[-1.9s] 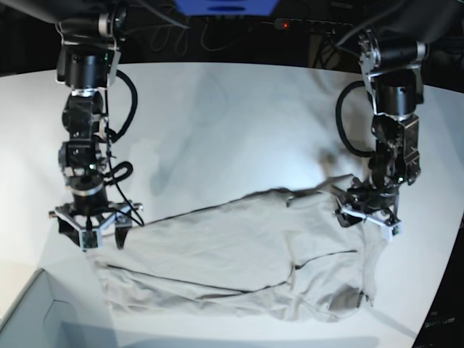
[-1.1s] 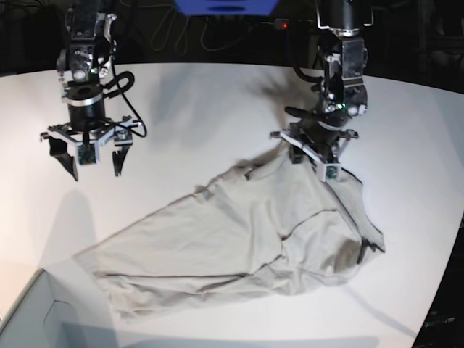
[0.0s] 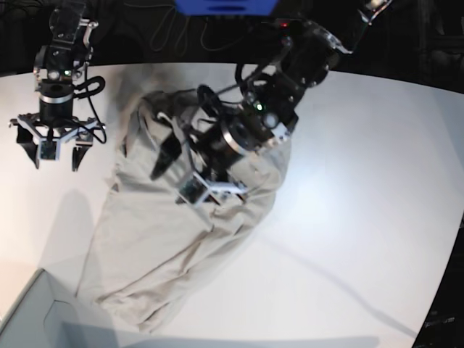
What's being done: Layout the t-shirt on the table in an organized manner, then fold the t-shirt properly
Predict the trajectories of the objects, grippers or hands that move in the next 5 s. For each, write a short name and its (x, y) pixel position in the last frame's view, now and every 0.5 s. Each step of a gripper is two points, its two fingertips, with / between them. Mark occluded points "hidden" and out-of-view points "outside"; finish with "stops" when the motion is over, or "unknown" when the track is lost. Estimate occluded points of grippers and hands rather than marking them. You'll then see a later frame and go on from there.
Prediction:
light grey t-shirt: (181, 203) (174, 201) (176, 197) (178, 185) (169, 184) (160, 183) (158, 183) (153, 183) (148, 185) stops
robot's left gripper: (180, 193)/(159, 172) (222, 235)/(202, 222) (238, 207)/(219, 196) (272, 172)/(252, 163) (239, 234)/(215, 223) (199, 265)/(179, 253) (219, 218)/(200, 207) (231, 201)/(212, 190) (301, 161)/(279, 155) (253, 231)/(229, 226) (233, 224)/(198, 220)
robot's right gripper: (75, 169)/(42, 166) (139, 164)/(131, 164) (154, 129)/(154, 129) (91, 156)/(90, 156) (47, 203)/(47, 203) (87, 153)/(87, 153) (132, 142)/(132, 143) (91, 154)/(91, 154) (82, 173)/(82, 173) (74, 184)/(69, 184) (76, 178)/(57, 179)

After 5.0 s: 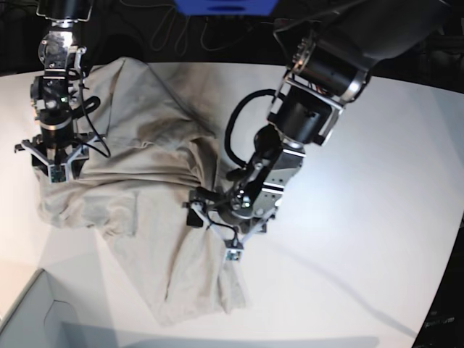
light grey t-shirt: (146, 186) (169, 183) (190, 181) (193, 184) (194, 185) (194, 185) (194, 185) (192, 184) (203, 185) (221, 181) (221, 181)
robot's left gripper: (236, 225)/(201, 221) (217, 221)/(213, 221) (292, 178)/(289, 178) (325, 145)/(302, 150) (306, 229)/(283, 235) (282, 234)/(260, 238) (279, 228)/(259, 232) (276, 245)/(275, 245) (398, 187)/(398, 188) (384, 133)/(384, 133) (386, 135)/(386, 136)
robot's right gripper: (76, 177)/(57, 178) (77, 174)/(58, 176) (92, 170)/(74, 171) (82, 190)/(65, 190) (77, 198)/(58, 199) (79, 179)/(60, 180) (78, 180)/(59, 182) (83, 170)/(64, 172) (84, 171)/(66, 173) (86, 171)/(65, 173) (137, 126)/(117, 132)

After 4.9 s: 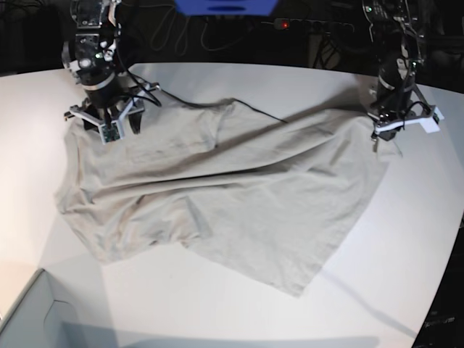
light grey t-shirt: (221, 181) (221, 181) (221, 181) (221, 181) (221, 181) (221, 181) (221, 181) (232, 194) (250, 216) (239, 232) (235, 209)
robot's left gripper: (386, 136)/(386, 137) (386, 137)/(386, 138) (386, 137)/(385, 138) (386, 138)/(385, 139) (385, 138)/(385, 139) (386, 141)/(386, 142) (381, 163)/(380, 164) (337, 175)/(337, 176) (357, 195)/(357, 196) (377, 219)/(376, 219) (393, 151)/(393, 152)
robot's right gripper: (137, 131)/(117, 137) (137, 148)/(117, 154) (142, 154)/(124, 160) (139, 157)/(138, 158) (118, 167)/(116, 168) (144, 91)/(143, 92) (120, 116)/(119, 116) (108, 145)/(107, 145) (145, 210)/(144, 210) (114, 220)/(113, 221) (84, 161)/(83, 161)

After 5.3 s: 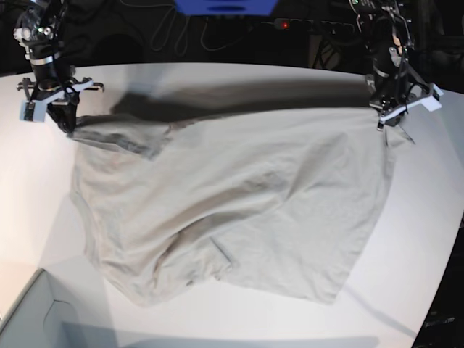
light grey t-shirt: (232, 197) (234, 191) (236, 189) stops
robot's left gripper: (393, 124)/(392, 124) (393, 99)/(390, 113) (424, 95)/(413, 121) (414, 118)/(388, 124) (421, 109)/(396, 117) (412, 104)/(394, 110) (399, 113)/(398, 114) (400, 118)/(399, 118) stops
robot's right gripper: (71, 131)/(70, 131) (78, 116)/(77, 116) (77, 116)/(76, 116) (78, 117)/(77, 117) (78, 117)/(77, 117) (79, 116)/(77, 116) (90, 99)/(89, 99) (112, 59)/(104, 62) (97, 96)/(84, 100) (109, 92)/(84, 97) (114, 87)/(103, 90)

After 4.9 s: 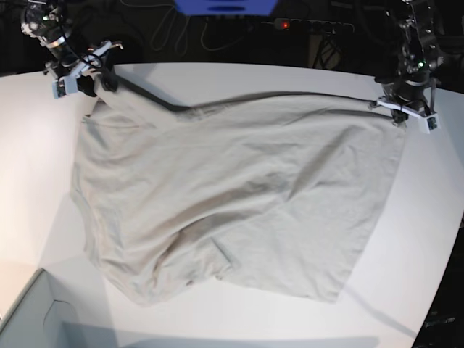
light grey t-shirt: (233, 188) (231, 184) (228, 182) (228, 182) (228, 182) (228, 182) (228, 182) (227, 188) (224, 198) (222, 194) (222, 194)
robot's left gripper: (400, 118)/(399, 118) (400, 118)/(399, 118) (400, 118)/(399, 118) (400, 118)/(399, 119) (400, 118)/(399, 118) (400, 121)/(399, 121) (400, 121)/(399, 121) (407, 137)/(406, 137) (420, 174)/(418, 175) (411, 174)/(410, 174) (410, 172)/(409, 173)
robot's right gripper: (114, 88)/(97, 92) (112, 68)/(111, 69) (129, 53)/(116, 59) (101, 82)/(79, 87) (100, 87)/(80, 90) (118, 78)/(97, 82) (108, 81)/(107, 81) (82, 110)/(80, 110) (40, 171)/(38, 171) (55, 114)/(50, 114) (111, 73)/(86, 75)

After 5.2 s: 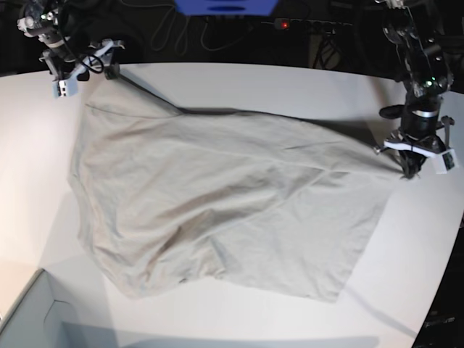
light grey t-shirt: (222, 194) (222, 194) (222, 193) (222, 199) (219, 223) (210, 279) (205, 305) (199, 315) (208, 280) (216, 245) (212, 274)
robot's left gripper: (411, 171)/(410, 172) (411, 171)/(410, 171) (411, 171)/(410, 171) (413, 173)/(411, 174) (413, 222)/(412, 222) outside outside outside (411, 275)/(409, 275) (408, 326)/(407, 327) outside
robot's right gripper: (115, 76)/(90, 78) (124, 80)/(108, 82) (126, 90)/(115, 92) (78, 110)/(77, 110) (45, 195)/(44, 195) (59, 330)/(58, 330) outside outside (48, 236)/(47, 236) (29, 303)/(28, 303) outside

